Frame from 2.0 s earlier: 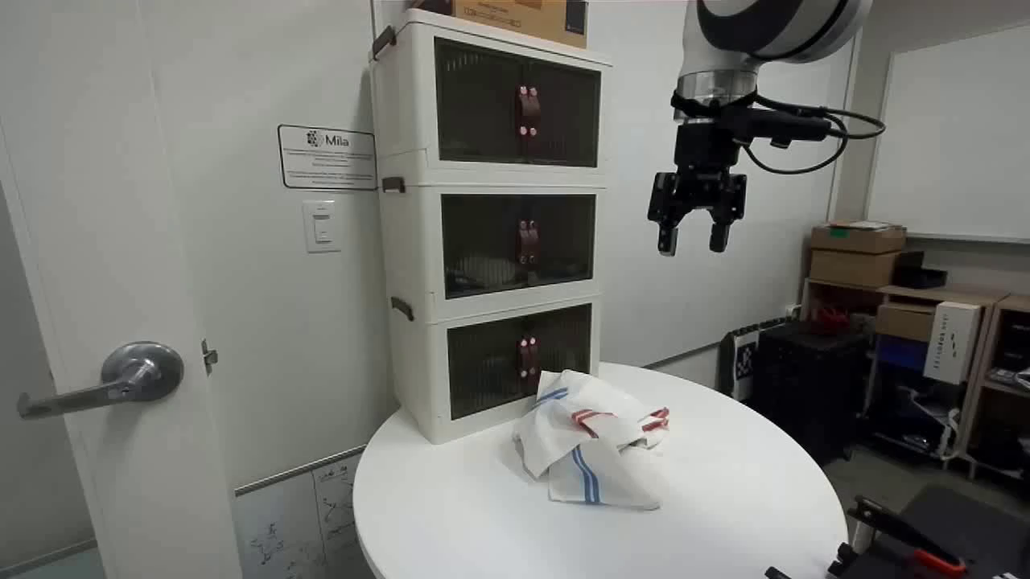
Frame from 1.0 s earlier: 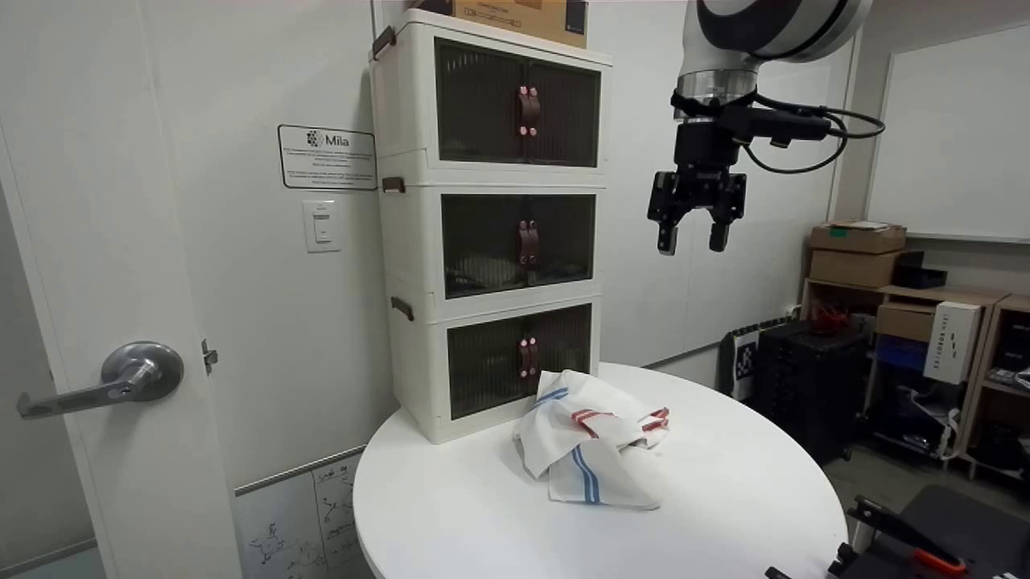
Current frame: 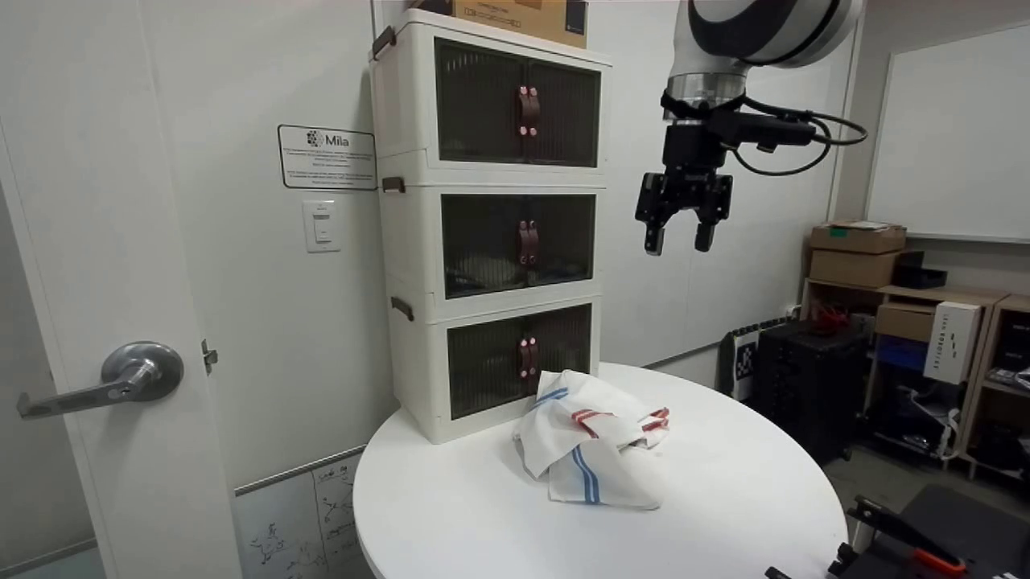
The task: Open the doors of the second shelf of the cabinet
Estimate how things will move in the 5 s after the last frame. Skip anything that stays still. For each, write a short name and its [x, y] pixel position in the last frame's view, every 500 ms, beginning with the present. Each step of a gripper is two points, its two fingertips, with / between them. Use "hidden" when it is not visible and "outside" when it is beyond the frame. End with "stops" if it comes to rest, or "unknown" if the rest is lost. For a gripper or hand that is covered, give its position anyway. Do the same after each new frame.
gripper: [698, 250]/[653, 255] [660, 250]/[620, 255] [646, 255]/[610, 258] [620, 249]/[585, 250] [585, 242]/[553, 232] [572, 239]/[546, 224] [576, 244]/[553, 229] [563, 241]/[542, 224] [552, 243]/[532, 228] [547, 245]/[527, 229] [536, 244]/[519, 229]

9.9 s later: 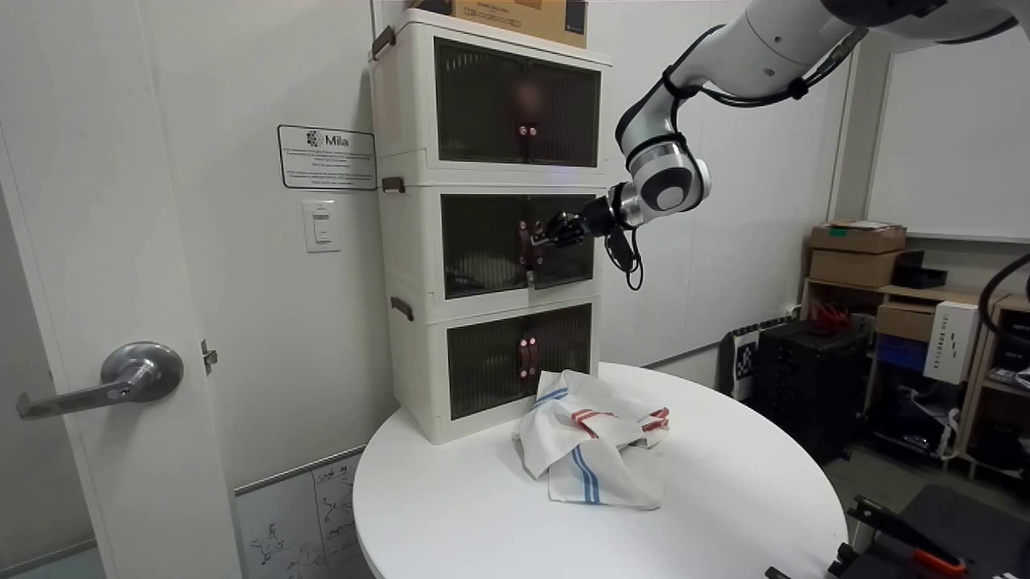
gripper: [533, 246]/[531, 245] [543, 250]/[537, 244] [558, 252]/[544, 238] [563, 234]/[548, 218] [570, 201]/[560, 176] [576, 157]/[564, 121] [559, 169]/[533, 141] [551, 172]/[524, 144] [543, 192]/[506, 167] [523, 196]/[482, 175] [547, 202]/[504, 192]

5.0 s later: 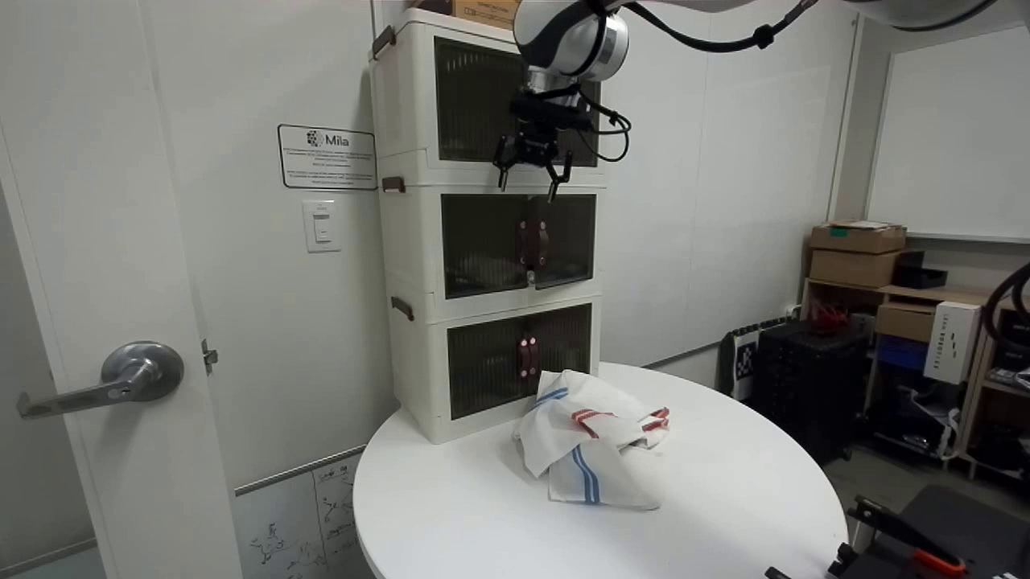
tinted ribbed cabinet door: [565, 241] [565, 241] [566, 241] [566, 241] [571, 241] [586, 243] [629, 241] stops
gripper: [547, 202]/[504, 192] [564, 202]/[522, 194] [572, 210]/[533, 203] [577, 215]/[539, 207] [594, 215]/[556, 208] [616, 219]/[579, 214] [656, 215]/[618, 211] [664, 211]/[625, 208] [660, 207]/[623, 203] [646, 227]/[612, 221] [676, 220]/[651, 219]

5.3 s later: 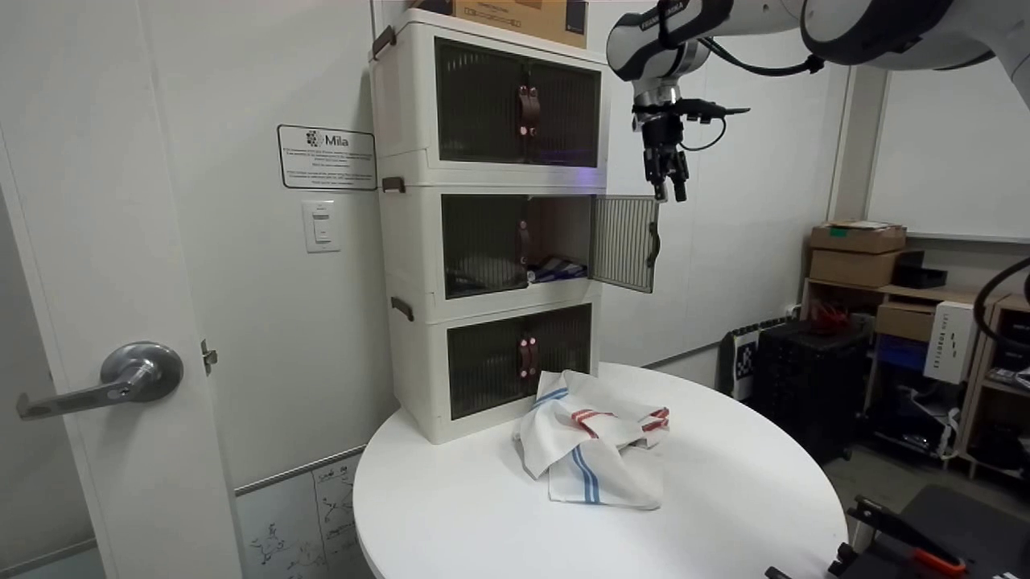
gripper: [683, 202]/[665, 204] [651, 153]/[633, 148] [611, 129]/[582, 118] [541, 180]/[503, 175] [535, 203]/[495, 211] [544, 211]/[504, 223] stops

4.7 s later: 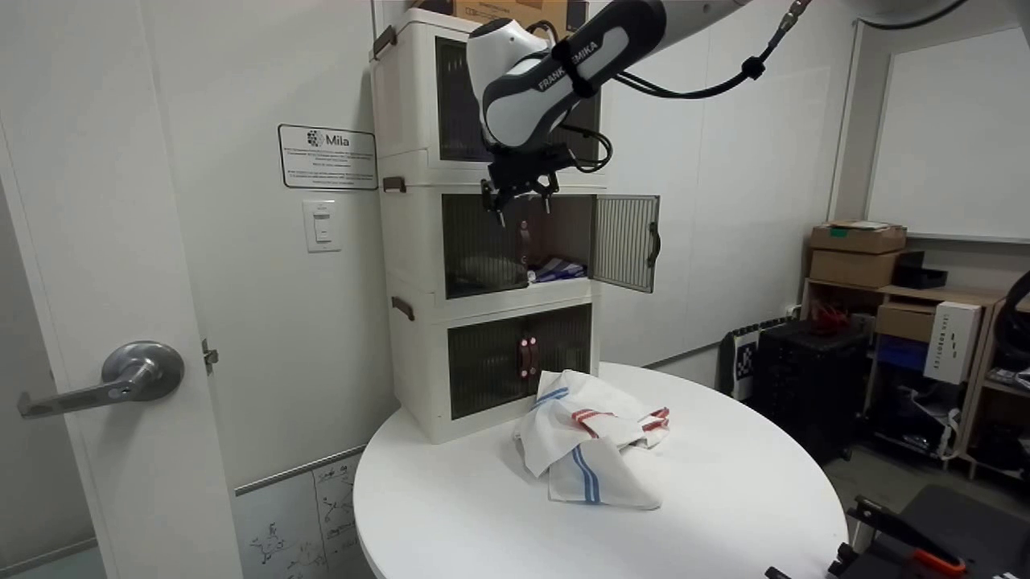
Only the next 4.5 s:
gripper: [544, 210]/[504, 223] [545, 208]/[506, 223] [530, 209]/[492, 228] [541, 215]/[503, 231] [547, 230]/[509, 242] [554, 237]/[517, 247] [555, 237]/[518, 246] [560, 239]/[522, 247] [555, 243]/[527, 246] [535, 245]/[528, 246]

